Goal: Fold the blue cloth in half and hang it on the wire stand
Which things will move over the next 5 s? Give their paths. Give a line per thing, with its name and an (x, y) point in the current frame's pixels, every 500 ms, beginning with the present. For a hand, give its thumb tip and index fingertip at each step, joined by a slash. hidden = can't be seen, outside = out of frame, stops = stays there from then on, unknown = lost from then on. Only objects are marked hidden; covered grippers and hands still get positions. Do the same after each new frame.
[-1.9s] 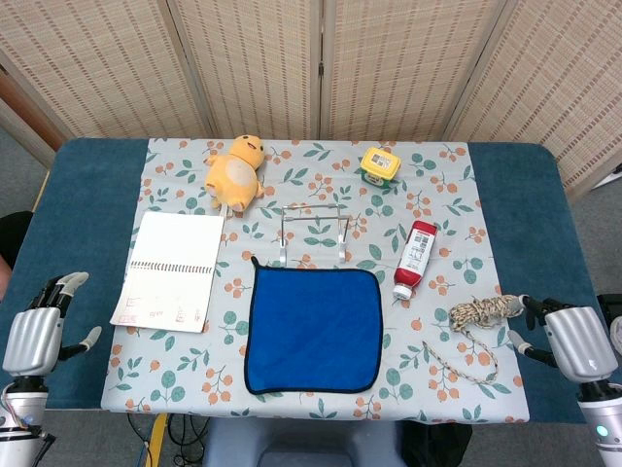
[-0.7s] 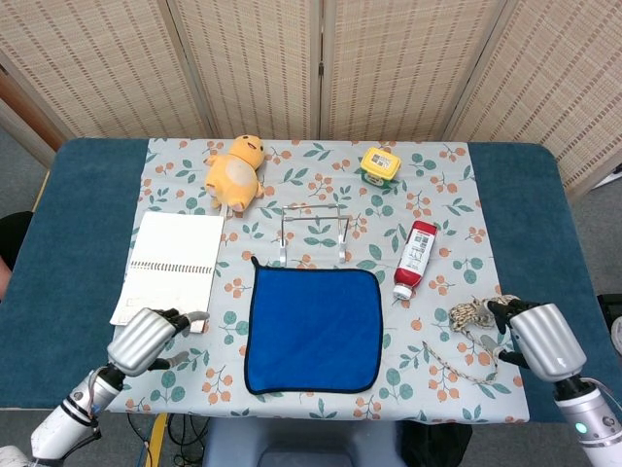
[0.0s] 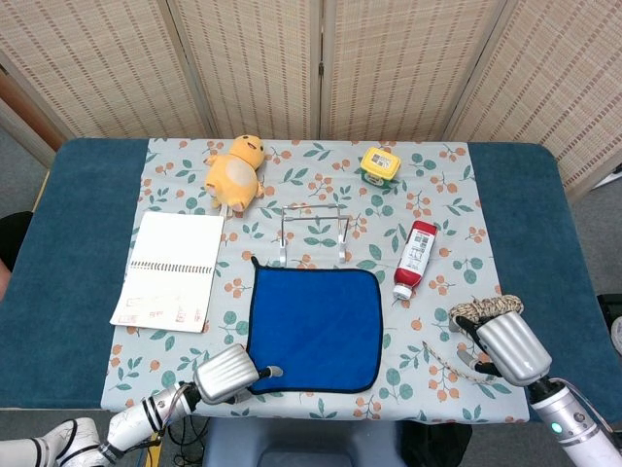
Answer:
blue and grey cloth: (314, 330) (314, 330) (314, 329) (314, 329) (314, 329) (314, 329) (314, 328) (313, 326) (313, 319) (315, 311) (316, 304)
left robot hand: (249, 391)/(282, 373) (262, 388)/(292, 372) (269, 383)/(282, 378) (269, 381)/(278, 379) (269, 381)/(278, 379) (269, 380)/(278, 378) (268, 379)/(276, 377) (264, 373)/(273, 371) (261, 360)/(270, 356) (265, 352)/(273, 344) (269, 327)/(276, 318)
right robot hand: (459, 352)/(451, 325) (460, 354)/(452, 328) (460, 355)/(452, 329) (433, 371)/(419, 348) (398, 382)/(382, 370) (377, 381)/(367, 375) (369, 377)/(360, 375) (365, 374)/(357, 372) (369, 364)/(362, 360) (385, 345)/(378, 340) (386, 325)/(383, 317)

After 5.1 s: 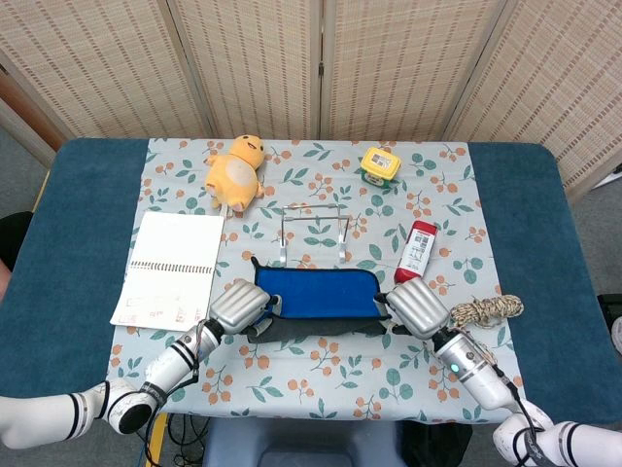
blue and grey cloth: (316, 303) (316, 300) (316, 298) (316, 296) (315, 293) (316, 291) stops
left robot hand: (269, 321)/(277, 312) (269, 297)/(277, 289) (272, 284)/(281, 276) (273, 278)/(281, 270) (272, 273)/(280, 265) (260, 272)/(273, 250) (240, 279)/(256, 240) (201, 279)/(210, 233) (156, 290)/(159, 241) (129, 305)/(129, 254) (118, 317)/(118, 267)
right robot hand: (386, 321)/(384, 312) (378, 307)/(376, 299) (379, 298)/(377, 291) (379, 295)/(377, 288) (374, 289)/(373, 278) (373, 288)/(369, 271) (378, 291)/(366, 255) (393, 297)/(381, 264) (410, 310)/(397, 284) (411, 311)/(395, 288) (398, 310)/(380, 290)

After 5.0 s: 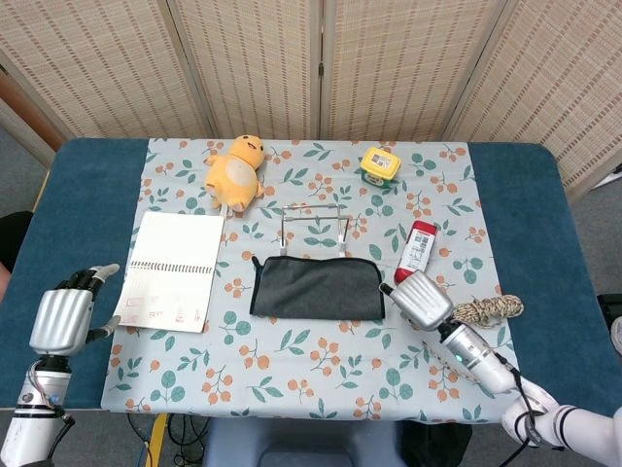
blue and grey cloth: (318, 288) (318, 288) (318, 288) (318, 288) (316, 288) (314, 285) (317, 268) (337, 242) (321, 230) (313, 218) (311, 214)
left robot hand: (119, 317)/(119, 267) (115, 320)/(114, 270) (112, 323)/(111, 272) (110, 324)/(109, 274) (108, 325)/(107, 276) (105, 326)/(102, 275) (103, 325)/(99, 274) (99, 327)/(94, 276) (95, 331)/(89, 279) (90, 335)/(84, 283) (87, 338)/(80, 286)
right robot hand: (398, 310)/(381, 291) (386, 300)/(369, 284) (379, 295)/(364, 281) (373, 292)/(359, 279) (368, 290)/(354, 280) (363, 282)/(349, 272) (357, 255)/(342, 242) (350, 218)/(335, 207) (334, 198)/(318, 187) (324, 175)/(309, 163) (318, 166)/(305, 151)

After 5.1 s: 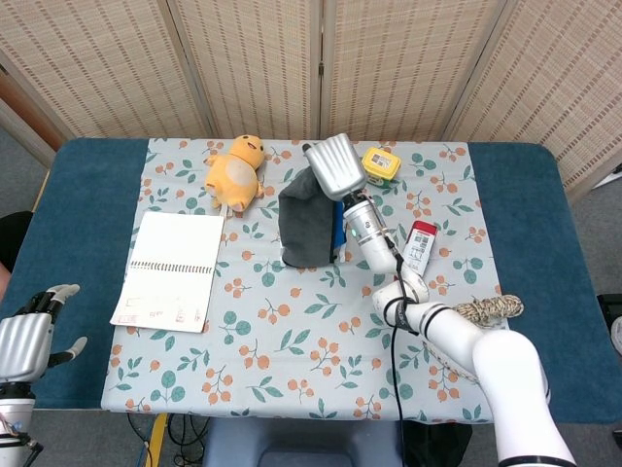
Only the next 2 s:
blue and grey cloth: (311, 213) (312, 238) stops
left robot hand: (86, 339)/(79, 287) (86, 338)/(80, 286) (87, 332)/(82, 279) (89, 325)/(83, 273) (87, 325)/(80, 273)
right robot hand: (317, 164)/(304, 149) (322, 163)/(303, 114) (345, 182)/(322, 123) (433, 227)/(426, 185) (522, 291)/(526, 255)

